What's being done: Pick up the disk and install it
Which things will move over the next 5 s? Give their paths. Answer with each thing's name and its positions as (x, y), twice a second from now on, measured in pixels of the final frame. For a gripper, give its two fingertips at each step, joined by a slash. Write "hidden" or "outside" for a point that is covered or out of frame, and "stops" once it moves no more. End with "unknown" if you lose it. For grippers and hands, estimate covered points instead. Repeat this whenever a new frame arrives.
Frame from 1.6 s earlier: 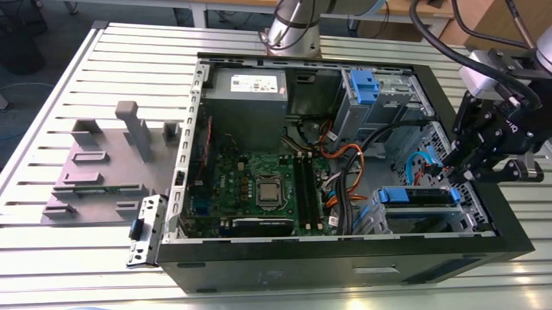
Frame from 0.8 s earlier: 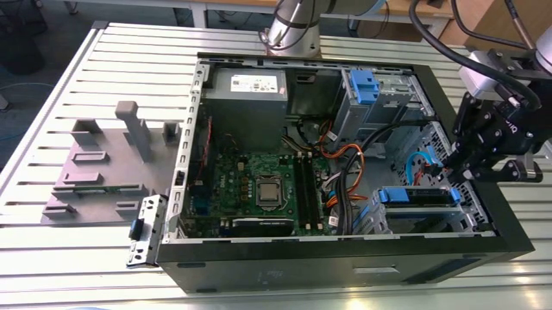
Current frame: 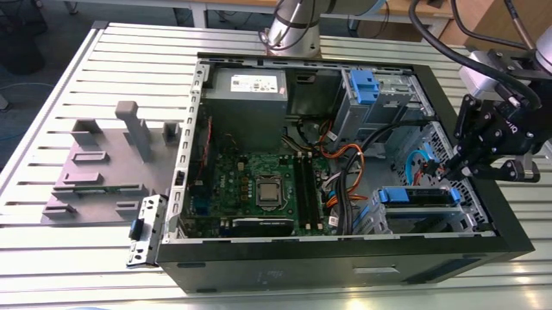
black power connector with red wires: (431, 169) (432, 169) (433, 170) (435, 174) (436, 180) stops
gripper: (451, 170)/(453, 176) (451, 171)/(454, 176) (444, 172)/(447, 178) (442, 178)/(444, 184) (442, 181)/(444, 187) (441, 182)/(443, 188) (440, 183)/(442, 189) stops

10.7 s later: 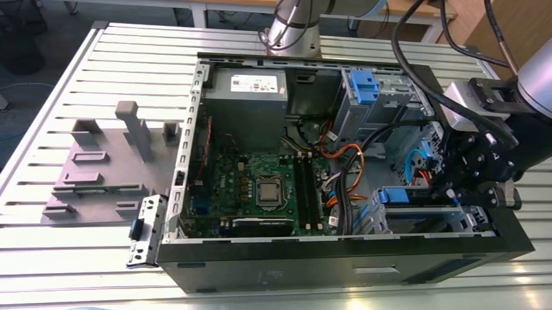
black power connector with red wires: (435, 185) (436, 179) (437, 175) (437, 175) (436, 174) (435, 174) (435, 174) (435, 175) stops
gripper: (436, 186)/(440, 197) (439, 183)/(443, 194) (442, 180)/(446, 191) (442, 180)/(446, 190) (442, 179)/(446, 190) (443, 182)/(445, 187) (443, 182)/(445, 187) (440, 183)/(441, 187) (437, 183)/(439, 188) stops

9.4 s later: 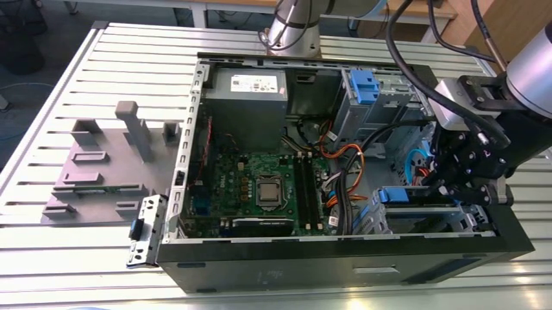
gripper: (429, 186)/(431, 191) (427, 182)/(432, 195) (429, 180)/(434, 193) (430, 179)/(435, 191) (433, 185)/(434, 185) (437, 185)/(438, 185) (438, 186)/(438, 187) (437, 187)/(437, 187) (439, 185)/(439, 185) (445, 180)/(445, 180) (449, 175)/(449, 176)

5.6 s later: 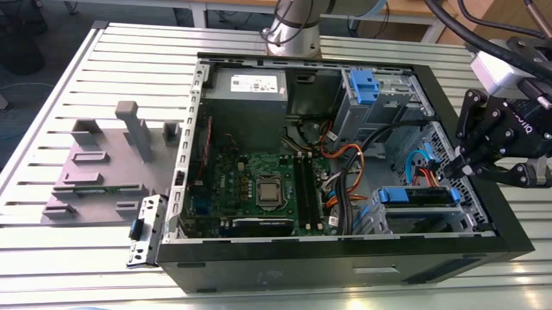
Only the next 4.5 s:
gripper: (451, 173)/(452, 173) (451, 173)/(452, 173) (451, 173)/(452, 173) (450, 171)/(452, 176) (448, 166)/(455, 181) (448, 164)/(456, 182) (444, 158)/(452, 175) (443, 155)/(450, 172) stops

